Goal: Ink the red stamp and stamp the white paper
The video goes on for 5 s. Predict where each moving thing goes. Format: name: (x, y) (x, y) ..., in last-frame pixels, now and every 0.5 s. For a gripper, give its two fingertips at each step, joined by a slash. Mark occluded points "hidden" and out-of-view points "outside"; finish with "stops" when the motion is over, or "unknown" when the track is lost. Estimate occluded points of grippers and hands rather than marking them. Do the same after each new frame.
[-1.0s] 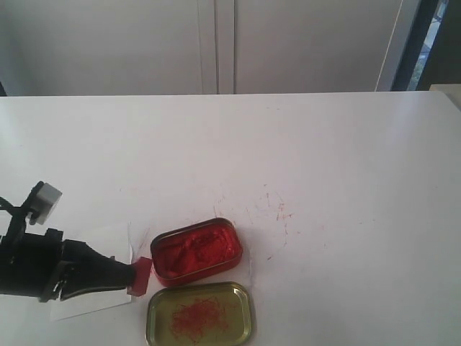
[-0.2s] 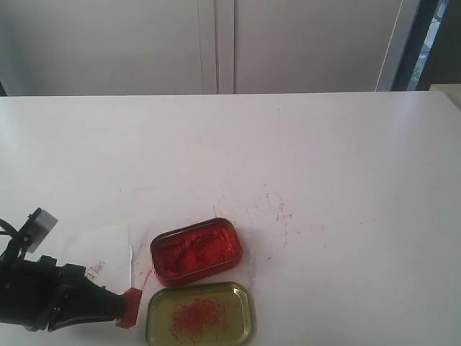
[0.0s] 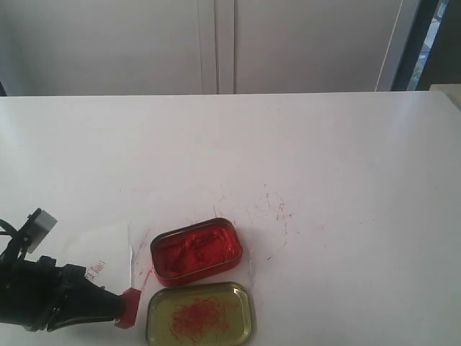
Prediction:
red stamp: (120, 306) (112, 314) (107, 319) (105, 321) (102, 323) stops
robot's left gripper: (115, 315)/(123, 309) (108, 321)/(116, 316) (102, 327)/(114, 318) (93, 331)/(117, 316) (76, 333)/(103, 320) (57, 323)/(86, 314) (68, 304)/(70, 304) (38, 278)/(41, 277) (0, 245)/(3, 245) (0, 248)/(3, 248) outside

